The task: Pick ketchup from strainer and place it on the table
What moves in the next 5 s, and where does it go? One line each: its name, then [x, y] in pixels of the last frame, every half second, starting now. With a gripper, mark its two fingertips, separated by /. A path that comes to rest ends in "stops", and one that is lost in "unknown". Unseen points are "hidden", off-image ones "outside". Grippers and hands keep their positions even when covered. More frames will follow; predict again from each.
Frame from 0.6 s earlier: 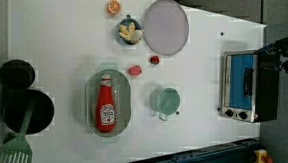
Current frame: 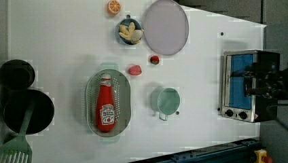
red ketchup bottle: [105, 106] [105, 106] [105, 106] [105, 106] [105, 106] [106, 104] [111, 102] [125, 100] [163, 82] [211, 61] [219, 73]
black robot gripper: [247, 92]/[231, 75] [191, 106]/[179, 93] [134, 120]/[127, 111] [111, 123]/[100, 120] [111, 120]/[96, 119] [112, 114]/[98, 113] [116, 113]/[102, 112] [131, 113]/[116, 112] [167, 94]/[154, 93] [216, 70]/[204, 67] [222, 80]/[212, 76]

